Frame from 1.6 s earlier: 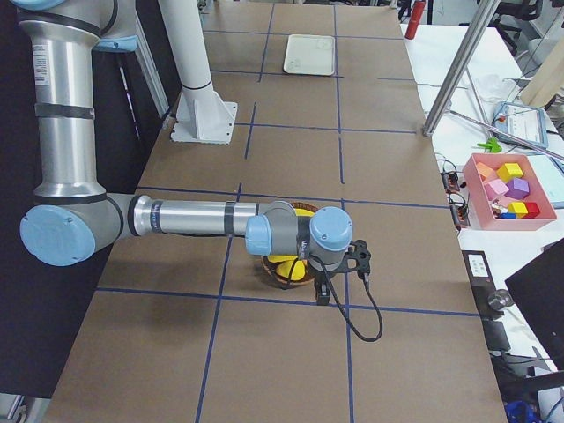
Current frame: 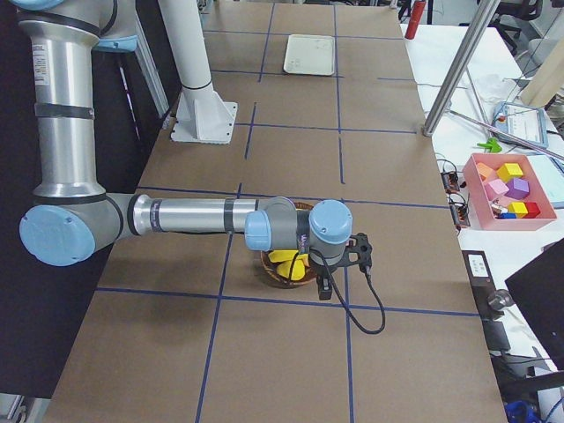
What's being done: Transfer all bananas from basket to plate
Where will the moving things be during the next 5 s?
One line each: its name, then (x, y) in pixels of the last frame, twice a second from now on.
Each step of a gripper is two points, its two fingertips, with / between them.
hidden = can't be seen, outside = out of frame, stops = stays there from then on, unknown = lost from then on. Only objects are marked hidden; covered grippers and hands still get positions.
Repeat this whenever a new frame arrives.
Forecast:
yellow banana: hidden hidden hidden hidden (301, 217) (301, 217) (301, 217) (301, 217) (303, 215) (304, 213) (308, 199)
robot's right gripper: (320, 259)/(323, 290) (323, 246)/(329, 277) (325, 233)/(331, 263) (318, 198)/(323, 226) (299, 192)/(302, 217) (288, 196)/(291, 219) (286, 203)/(289, 224) (286, 207)/(289, 225) (287, 209)/(289, 224) (290, 210)/(291, 219) (293, 192)/(294, 201)

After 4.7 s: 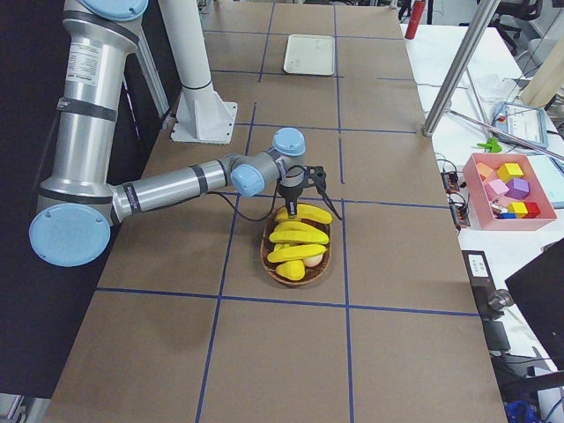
yellow banana: (305, 212) (310, 189) (316, 156) (319, 118) (312, 89) (303, 76) (300, 72) stops
robot's left gripper: outside outside outside/(329, 3) (328, 18)/(333, 18) (324, 40)/(332, 35) (320, 53)/(329, 47) (312, 67)/(320, 60) (304, 74)/(311, 68) (302, 74)/(309, 68) (302, 74)/(307, 69) (303, 74)/(306, 72)
robot's right gripper: (291, 205)/(292, 214) (296, 183)/(297, 193) (302, 152)/(302, 161) (301, 111)/(300, 120) (295, 81)/(294, 90) (285, 70)/(285, 79) (280, 65)/(280, 75) (280, 63)/(280, 72) stops

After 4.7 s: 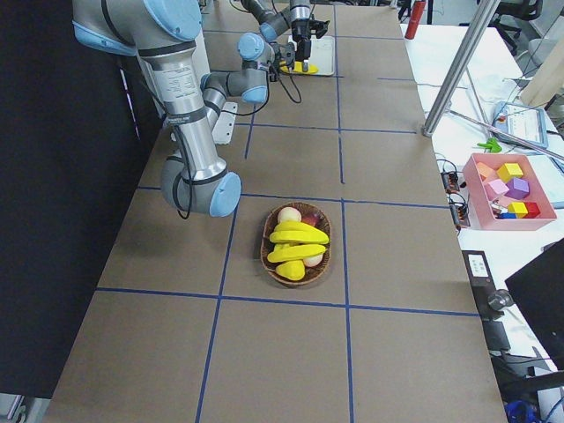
yellow banana: (299, 68) (299, 68) (302, 64) (309, 51) (316, 38) (318, 36) (317, 39) stops
robot's left gripper: (303, 74)/(306, 71) (303, 74)/(306, 72) (315, 71)/(318, 70) (327, 52)/(329, 53) (326, 38)/(327, 40) (324, 36)/(326, 39) (323, 35)/(325, 39) (323, 32)/(327, 39) (324, 30)/(329, 35) stops
robot's right gripper: (281, 62)/(281, 72) (281, 56)/(281, 75) (284, 53)/(284, 76) (300, 73)/(299, 95) (303, 105)/(305, 124) (305, 118)/(308, 138) (306, 119)/(309, 140) (309, 122)/(311, 143) (301, 155)/(303, 178) (285, 197)/(289, 222) (275, 234)/(281, 261)

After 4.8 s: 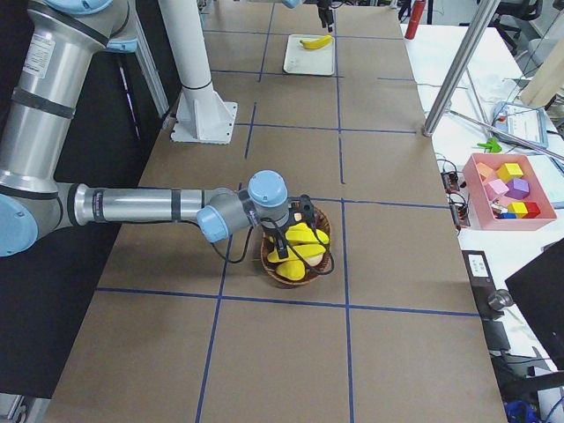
yellow banana: (297, 253) (297, 253) (297, 253) (297, 253) (297, 253) (295, 251) (291, 245) (289, 232) (303, 180) (316, 127) (307, 102)
robot's left gripper: (325, 28)/(330, 32) (325, 29)/(330, 33) (324, 29)/(330, 33) (324, 29)/(330, 33) (324, 29)/(330, 33) (324, 29)/(330, 33) (324, 29)/(330, 33) (324, 29)/(330, 33) (324, 29)/(330, 33) (326, 38)/(334, 39) (324, 51)/(332, 49)
robot's right gripper: (276, 227)/(283, 254) (275, 239)/(280, 267) (275, 242)/(280, 269) (280, 243)/(287, 269) (282, 246)/(287, 266) (284, 249)/(287, 259) (285, 245)/(287, 255) (273, 237)/(275, 247) (290, 185)/(292, 195) (304, 125)/(304, 134) (291, 91)/(291, 99)

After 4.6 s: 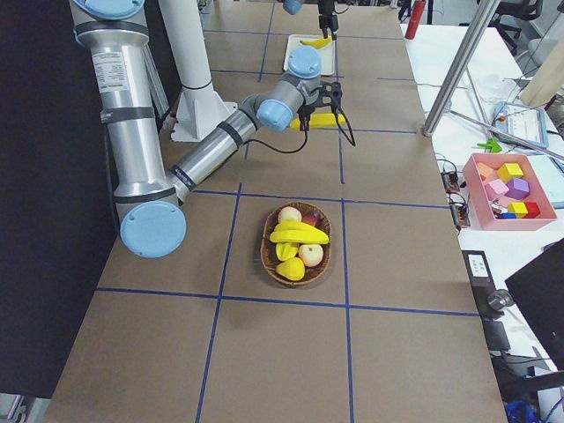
yellow banana: (317, 121) (306, 99) (294, 78) (294, 77) (294, 77) (297, 77) (301, 76) (305, 66) (308, 56) (312, 45) (312, 46)
robot's left gripper: (326, 39)/(334, 41) (322, 53)/(330, 50) (308, 65)/(317, 58) (299, 78)/(307, 70) (297, 81)/(302, 77) (298, 79)/(300, 76) (312, 79)/(315, 77) (320, 68)/(323, 69) (317, 49)/(319, 51) (317, 44)/(319, 46) (317, 42)/(319, 46)
robot's right gripper: (304, 119)/(304, 128) (288, 88)/(289, 97) (281, 77)/(282, 85) (281, 76)/(281, 84) (281, 75)/(282, 83) (281, 66)/(283, 86) (280, 61)/(282, 84) (292, 72)/(292, 97) (304, 100)/(305, 123) (307, 113)/(310, 135) (307, 119)/(310, 141)

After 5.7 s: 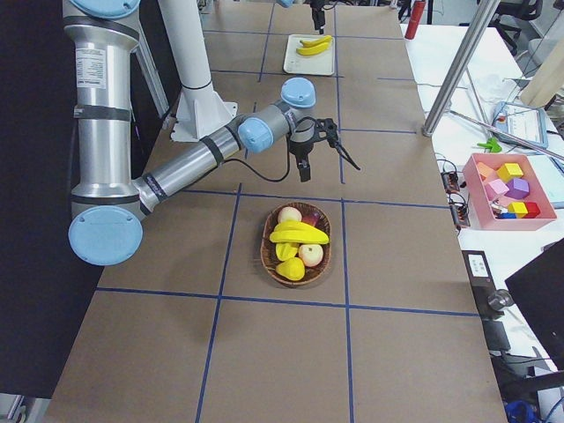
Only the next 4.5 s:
yellow banana: (300, 237) (300, 237) (300, 237) (300, 237) (301, 237) (302, 236) (303, 230) (305, 224) (308, 203) (323, 163)
robot's right gripper: (299, 157)/(304, 179) (285, 192)/(288, 217) (288, 212)/(285, 239) (280, 220)/(277, 246) (280, 224)/(278, 248) (284, 228)/(282, 244) (287, 231)/(286, 240) (289, 223)/(289, 233) (280, 204)/(281, 214) (300, 165)/(301, 175)

